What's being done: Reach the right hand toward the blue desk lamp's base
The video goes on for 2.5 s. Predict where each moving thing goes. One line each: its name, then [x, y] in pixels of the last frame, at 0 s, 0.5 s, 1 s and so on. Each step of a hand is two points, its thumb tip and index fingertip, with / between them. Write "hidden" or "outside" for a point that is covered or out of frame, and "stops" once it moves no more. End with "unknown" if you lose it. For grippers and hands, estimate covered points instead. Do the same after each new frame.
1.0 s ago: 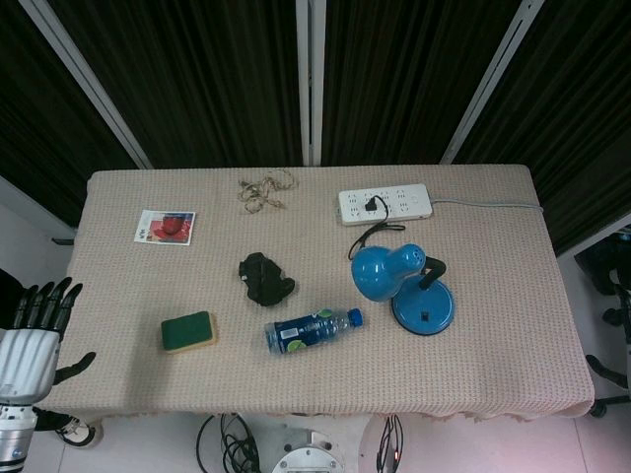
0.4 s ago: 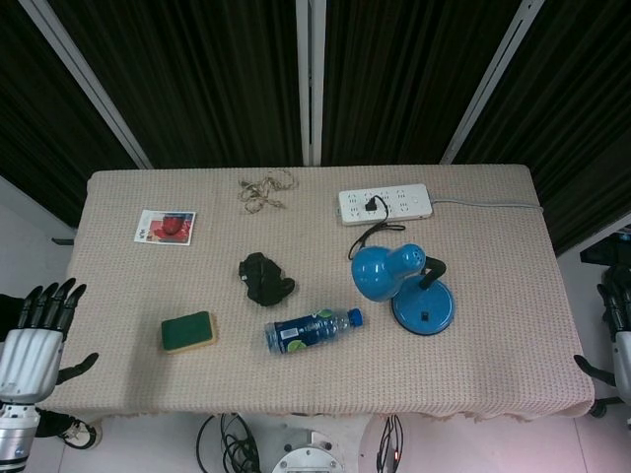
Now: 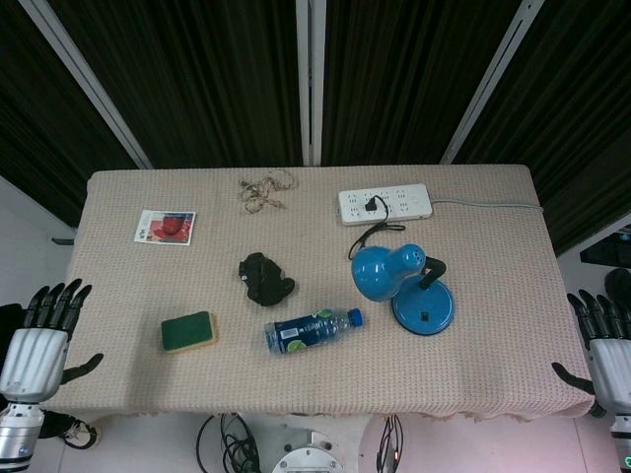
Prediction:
right robot hand: [553, 365]/[569, 295] [526, 352]/[516, 304] [481, 355]/[462, 317] [448, 349]/[425, 315] [444, 353]/[423, 315] [466, 342]/[448, 303]
human hand: outside outside outside [19, 224]/[27, 223] [21, 286]/[32, 281] [14, 314]/[21, 307]

